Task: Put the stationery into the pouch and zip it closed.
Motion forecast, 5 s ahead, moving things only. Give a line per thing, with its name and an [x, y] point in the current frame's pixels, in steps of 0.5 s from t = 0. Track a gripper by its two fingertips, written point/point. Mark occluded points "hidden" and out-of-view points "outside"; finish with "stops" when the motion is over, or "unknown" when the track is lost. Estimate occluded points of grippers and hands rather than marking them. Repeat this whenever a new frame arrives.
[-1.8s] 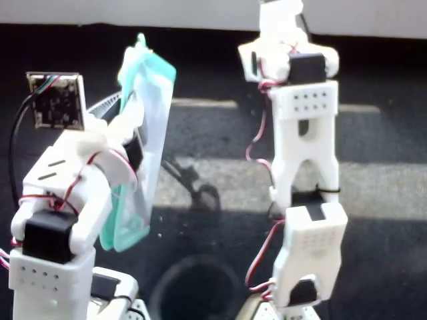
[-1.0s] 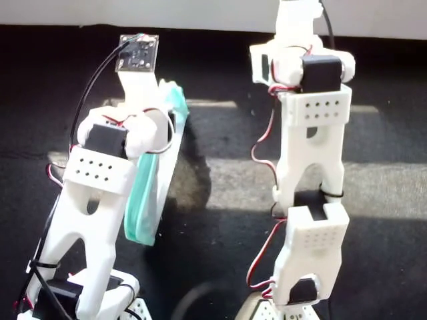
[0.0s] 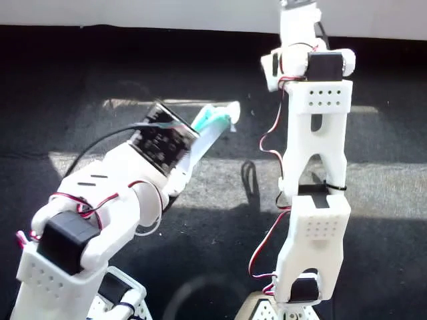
mesh zipper pouch with teal trim: [160, 175] [158, 183] [155, 193] [154, 193] [153, 193] [156, 194] [160, 199] [164, 203] [164, 204] [164, 204] [157, 201]
left gripper: [180, 152]/[187, 159] [189, 160]/[195, 167] [194, 172]/[199, 180] [194, 173]/[199, 181] [191, 170]/[195, 178] [195, 173]/[200, 180] [203, 179]/[207, 186] [209, 184]/[213, 190] [208, 184]/[212, 191] [207, 185]/[211, 193] [199, 182]/[203, 189]
right gripper: [288, 81]/[298, 79] [277, 119]/[286, 111] [258, 168]/[266, 156] [234, 167]/[244, 153] [229, 164]/[240, 149] [237, 162]/[247, 149] [247, 173]/[256, 161] [253, 182]/[263, 172] [246, 185]/[258, 172] [238, 189]/[254, 173] [232, 189]/[250, 172]

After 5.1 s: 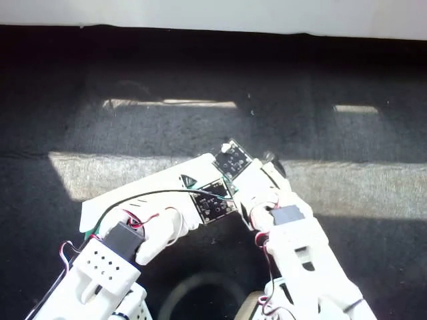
mesh zipper pouch with teal trim: [156, 200] [155, 200] [155, 199] [153, 198] [153, 197] [153, 197] [158, 197] [165, 198] [173, 198] [176, 198] [177, 198]
left gripper: [197, 181]/[202, 189] [197, 181]/[201, 189] [196, 181]/[200, 188] [195, 180]/[199, 187] [193, 178]/[198, 185] [190, 176]/[195, 183] [191, 178]/[197, 185] [196, 179]/[202, 186] [201, 181]/[207, 187] [203, 182]/[209, 188] [206, 182]/[212, 188]
right gripper: [231, 189]/[250, 172] [225, 188]/[244, 171] [226, 183]/[242, 167] [233, 177]/[242, 167] [241, 181]/[248, 175] [248, 175]/[256, 171] [254, 172]/[262, 168] [262, 171]/[270, 167] [271, 170]/[279, 166] [274, 170]/[282, 166] [276, 171]/[284, 167]

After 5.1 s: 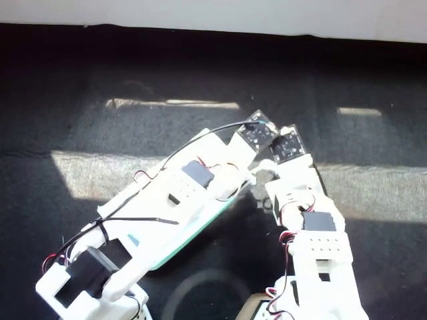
mesh zipper pouch with teal trim: [177, 198] [186, 195] [195, 192] [206, 188] [207, 187] [210, 187] [218, 188] [219, 188] [215, 184] [216, 172] [237, 150]
left gripper: [206, 182]/[212, 188] [212, 177]/[219, 183] [218, 172]/[225, 177] [226, 166]/[233, 171] [225, 163]/[232, 169] [230, 168]/[236, 174] [243, 180]/[248, 187] [248, 181]/[253, 188] [242, 173]/[248, 179] [225, 145]/[233, 151] [228, 129]/[236, 135]
right gripper: [276, 171]/[284, 167] [281, 166]/[289, 164] [285, 161]/[294, 160] [290, 159]/[299, 159] [302, 160]/[310, 160] [312, 160]/[321, 160] [320, 160]/[328, 161] [320, 161]/[329, 162] [320, 153]/[329, 153] [320, 116]/[330, 115] [316, 58]/[328, 53]

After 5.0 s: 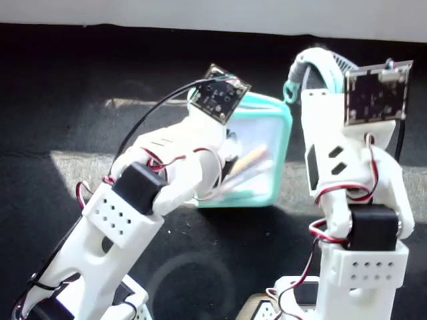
mesh zipper pouch with teal trim: [237, 150] [284, 124] [287, 119] [278, 120] [270, 121] [265, 121] [259, 121] [249, 120] [241, 106] [250, 105] [256, 122]
left gripper: [228, 129]/[236, 135] [223, 104]/[243, 114] [225, 102]/[248, 113] [230, 105]/[252, 117] [235, 109]/[257, 121] [237, 111]/[261, 126] [253, 113]/[278, 129] [275, 111]/[299, 126] [263, 105]/[287, 118] [253, 103]/[278, 116] [262, 104]/[290, 118]
right gripper: [316, 58]/[328, 53] [328, 34]/[345, 27] [318, 30]/[334, 22] [301, 30]/[317, 22] [285, 30]/[300, 21] [287, 26]/[302, 17] [289, 24]/[305, 14] stops

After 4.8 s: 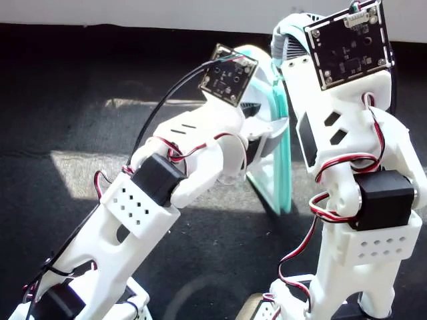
mesh zipper pouch with teal trim: [260, 124] [251, 120] [255, 102] [255, 113] [255, 133] [261, 121] [238, 131] [262, 127] [247, 127] [256, 115] [243, 125]
left gripper: [261, 105]/[288, 119] [264, 102]/[292, 116] [252, 96]/[277, 106] [238, 91]/[264, 102] [230, 90]/[260, 103] [248, 100]/[278, 115] [256, 100]/[285, 116] [253, 99]/[282, 114] [244, 89]/[271, 102] [256, 82]/[280, 94] [253, 91]/[263, 97]

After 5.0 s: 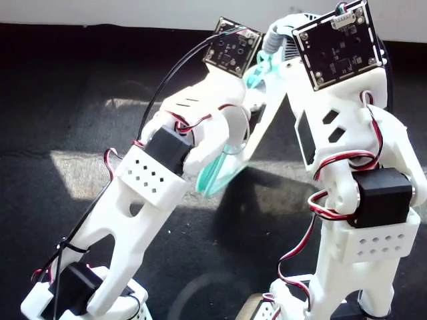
mesh zipper pouch with teal trim: [243, 125] [229, 143] [223, 149] [220, 151] [219, 153] [213, 148] [211, 147] [202, 144] [195, 143] [195, 146] [194, 148]
left gripper: [253, 91]/[263, 97] [248, 99]/[257, 105] [242, 101]/[252, 107] [239, 102]/[249, 108] [240, 105]/[250, 111] [233, 99]/[242, 105] [232, 100]/[241, 106] [226, 100]/[235, 106] [221, 99]/[230, 105] [221, 104]/[229, 110] [220, 107]/[229, 113]
right gripper: [288, 25]/[303, 15] [323, 51]/[333, 46] [323, 76]/[333, 72] [317, 106]/[338, 100] [314, 145]/[364, 135] [325, 143]/[369, 128] [266, 112]/[308, 100] [236, 110]/[270, 92] [228, 107]/[256, 90] [224, 107]/[244, 92] [223, 106]/[236, 95]

